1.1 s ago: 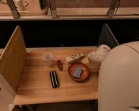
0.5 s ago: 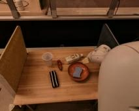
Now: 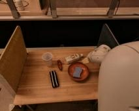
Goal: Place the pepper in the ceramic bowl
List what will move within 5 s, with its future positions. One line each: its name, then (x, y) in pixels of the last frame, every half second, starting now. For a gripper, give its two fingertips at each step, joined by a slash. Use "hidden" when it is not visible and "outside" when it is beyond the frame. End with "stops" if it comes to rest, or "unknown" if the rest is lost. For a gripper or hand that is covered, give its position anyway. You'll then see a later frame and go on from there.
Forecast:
robot's right gripper: (82, 61)/(93, 53) (82, 61)/(93, 53) (82, 61)/(93, 53) (76, 62)/(85, 53) (71, 59)/(79, 50) (68, 60)/(77, 50) (66, 62)/(74, 53) (63, 62)/(71, 53) (57, 66)/(65, 57) (57, 67)/(64, 58) (55, 70)/(61, 61)

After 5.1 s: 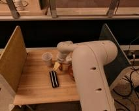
dark red pepper: (60, 65) (60, 65) (60, 66) (59, 65) (59, 63) (61, 60) (67, 60) (75, 64) (77, 68) (77, 69) (77, 70)
robot's right gripper: (54, 70)/(60, 61) (55, 69)/(61, 61) (55, 69)/(60, 63) (57, 67)/(58, 65) (57, 63)/(57, 63) (58, 59)/(59, 58) (65, 59)/(66, 58) (74, 63)/(74, 62) (74, 66)/(77, 63) (72, 68)/(80, 61) (71, 68)/(81, 61)

